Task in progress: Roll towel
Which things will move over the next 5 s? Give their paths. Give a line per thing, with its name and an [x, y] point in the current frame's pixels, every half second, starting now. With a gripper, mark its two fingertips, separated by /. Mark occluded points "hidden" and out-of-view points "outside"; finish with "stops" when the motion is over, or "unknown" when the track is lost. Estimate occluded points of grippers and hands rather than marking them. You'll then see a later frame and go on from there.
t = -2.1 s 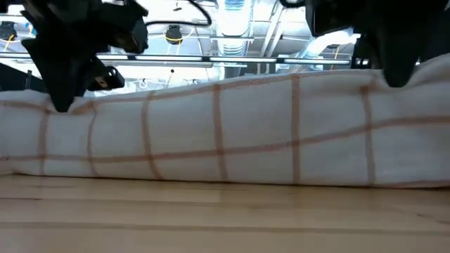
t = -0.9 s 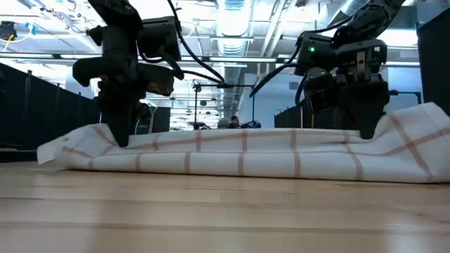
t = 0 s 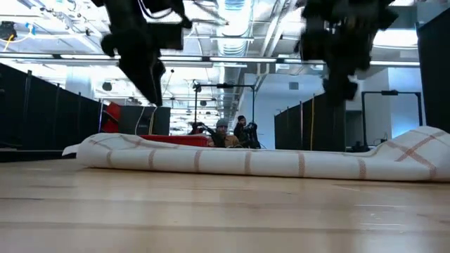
white towel with red checks: [259, 161] [260, 162] [262, 166] [260, 166] [243, 164] [250, 165] [246, 163] [232, 161] [215, 161] stops
robot's left gripper: [159, 107]/[154, 105] [140, 151]/[128, 152] [117, 168]/[105, 170] [114, 171]/[104, 173] [131, 138]/[123, 136] [115, 148]/[105, 145] [118, 166]/[111, 167] [128, 165]/[125, 165] [121, 126]/[115, 119] [146, 71]/[143, 59] [146, 7]/[146, 7]
robot's right gripper: [329, 92]/[328, 108] [366, 156]/[360, 160] [409, 170]/[397, 171] outside/[440, 165] [384, 108]/[377, 119] [407, 172]/[395, 171] [386, 169]/[376, 168] [369, 164]/[360, 164] [352, 96]/[346, 103] [365, 31]/[360, 52] [344, 1]/[344, 1]

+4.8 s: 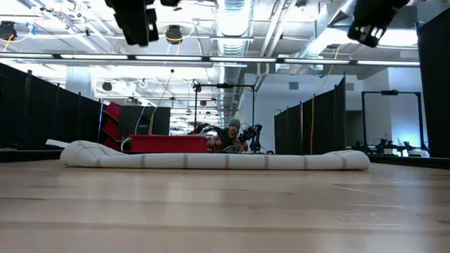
robot's left gripper: [144, 44]/[144, 44] outside outside outside outside outside [99, 31]/[99, 31] [110, 65]/[110, 65] [106, 55]/[106, 55] stops
robot's right gripper: [358, 20]/[356, 24] outside outside outside outside [366, 3]/[366, 3] [355, 49]/[355, 49] [356, 62]/[356, 62] [356, 66]/[356, 66] stops

